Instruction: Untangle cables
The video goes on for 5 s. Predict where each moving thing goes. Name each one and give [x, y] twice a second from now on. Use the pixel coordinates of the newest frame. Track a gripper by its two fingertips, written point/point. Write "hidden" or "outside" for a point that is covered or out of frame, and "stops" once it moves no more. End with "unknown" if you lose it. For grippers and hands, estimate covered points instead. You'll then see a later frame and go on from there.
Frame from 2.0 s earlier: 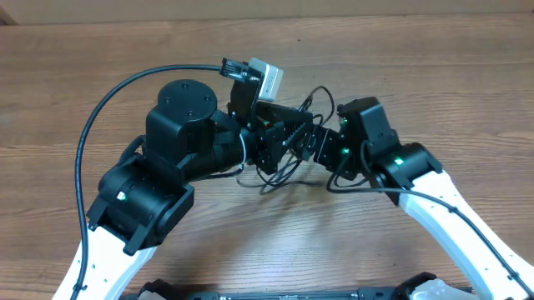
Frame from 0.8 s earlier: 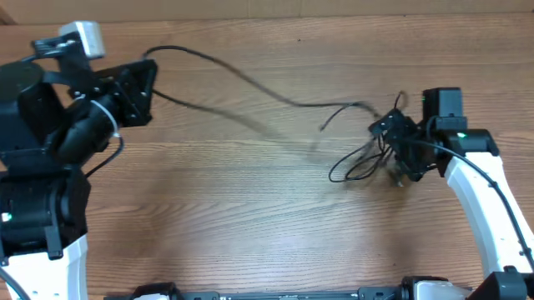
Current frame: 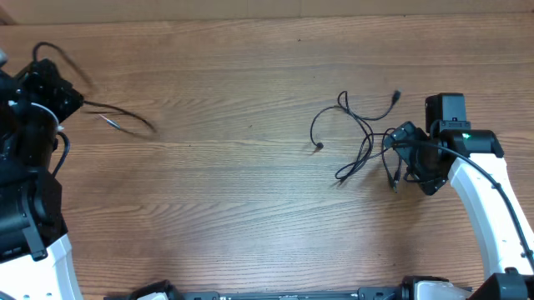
long black cable: [90, 93] [93, 158] [58, 197] [41, 217] [48, 211] [61, 195] [84, 185] [77, 133] [60, 67] [78, 84] [62, 66]
robot's left gripper: [54, 66]/[54, 66] [28, 119]/[28, 118] outside outside outside outside [34, 201]/[34, 201] [20, 129]/[20, 129] outside [3, 32]/[3, 32] outside
robot's right gripper: [390, 145]/[418, 177] [376, 146]/[406, 175] [362, 148]/[394, 175] [360, 152]/[393, 178] [359, 146]/[392, 171] stops

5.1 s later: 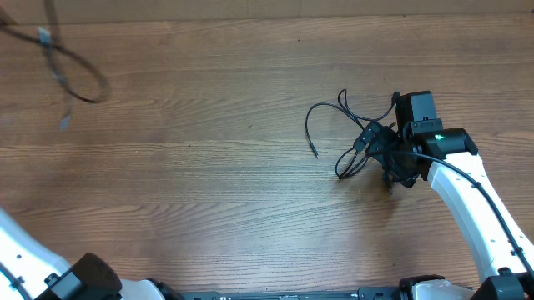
long black cable: [57, 60] [235, 73] [185, 115] [96, 121] [47, 87] [53, 76] [60, 73] [62, 67] stops
robot's left gripper: outside outside [111, 87]/[111, 87] outside outside [87, 65]/[87, 65] [61, 64]/[96, 46] [54, 30]/[95, 2] [51, 102]/[53, 99] [56, 133]/[56, 133] [33, 138]/[34, 138]
robot's right gripper: [358, 144]/[391, 168] [358, 141]/[390, 166] [357, 134]/[389, 159] stops

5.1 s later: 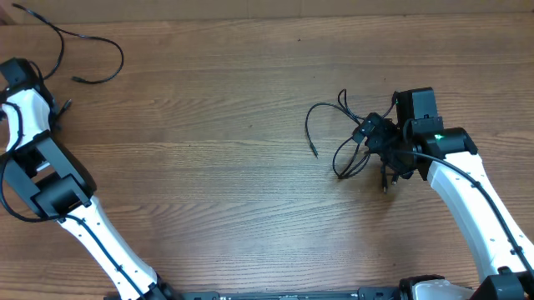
robot's left gripper: [29, 131]/[29, 130] [78, 52]/[79, 48] outside outside [204, 43]/[246, 36] [248, 84]/[289, 94] [319, 121]/[351, 143] [314, 144]/[349, 153] [300, 130]/[339, 140] [316, 133]/[350, 141] [316, 133]/[344, 129]
robot's right gripper: [357, 133]/[389, 158] [357, 133]/[389, 158] [357, 133]/[389, 158] [357, 132]/[389, 157] [355, 119]/[382, 143] [389, 110]/[419, 138] [429, 138]/[460, 171] [428, 142]/[460, 176] [426, 141]/[457, 175] [424, 146]/[456, 180] [424, 150]/[459, 184]

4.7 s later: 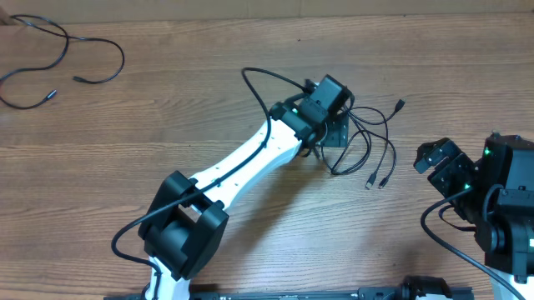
medium black cable: [345, 137] [345, 137] [345, 136] [326, 125] [319, 121] [312, 107] [306, 107] [251, 123] [177, 119] [136, 126] [96, 133]
short black cable: [367, 140] [367, 140] [367, 140] [353, 134] [348, 132] [343, 139] [341, 148] [352, 151] [374, 155] [377, 155] [380, 155]
robot's left gripper: [306, 128]/[339, 128] [317, 142]/[343, 138] [330, 142]/[330, 142] [310, 114]/[310, 114] [320, 102]/[320, 102] [310, 85]/[310, 85] [308, 80]/[309, 80] [174, 58]/[174, 58] [27, 84]/[28, 84] outside outside
robot's right gripper: [423, 150]/[457, 183] [424, 151]/[459, 185] [424, 152]/[459, 185] [395, 154]/[417, 182] [360, 136]/[376, 164] [341, 126]/[354, 156] [320, 144]/[324, 154] [364, 161]/[364, 161] [403, 163]/[403, 164] [399, 151]/[410, 180] [398, 149]/[411, 184]

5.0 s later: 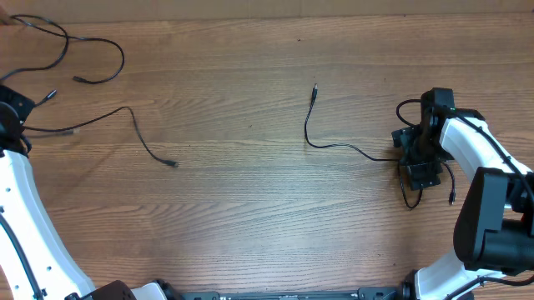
medium black cable: [96, 133] [63, 172] [43, 190] [47, 179] [57, 178] [61, 183] [60, 190] stops
short black cable: [380, 155] [380, 155] [380, 155] [380, 155] [380, 155] [380, 155] [380, 155] [380, 155] [379, 155] [342, 138] [256, 136]
robot's left gripper: outside outside outside outside [29, 169]/[29, 169] [35, 203]/[42, 161] [68, 161]/[86, 121] [155, 111]/[187, 87] [157, 106]/[194, 88] [130, 96]/[173, 77] [98, 107]/[143, 83]
robot's right gripper: [398, 149]/[411, 184] [399, 142]/[411, 177] [399, 137]/[411, 172] [400, 137]/[411, 172] [400, 137]/[411, 172] [400, 137]/[411, 172] [400, 137]/[411, 172] [400, 137]/[411, 172] [391, 139]/[402, 174] [370, 135]/[370, 135] [250, 118]/[250, 119]

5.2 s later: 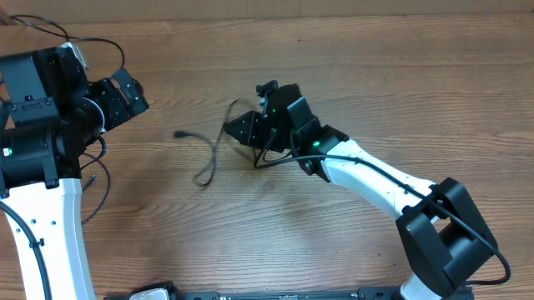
short black cable: [215, 142] [207, 150] [207, 150] [207, 150] [186, 138] [135, 108] [126, 87] [139, 97] [154, 114] [150, 117] [149, 118]
robot's left gripper: [98, 113]/[143, 88] [111, 121]/[154, 97] [167, 121]/[206, 107] [184, 145]/[221, 130] [201, 152]/[202, 152] [133, 94]/[133, 94] [110, 63]/[111, 63] [135, 50]/[135, 50] [145, 113]/[146, 112] [89, 94]/[128, 72] [59, 77]/[106, 46]
robot's right gripper: [229, 127]/[232, 128] [286, 97]/[318, 115] [360, 98]/[391, 127] [366, 105]/[401, 131] [366, 110]/[402, 135] stops

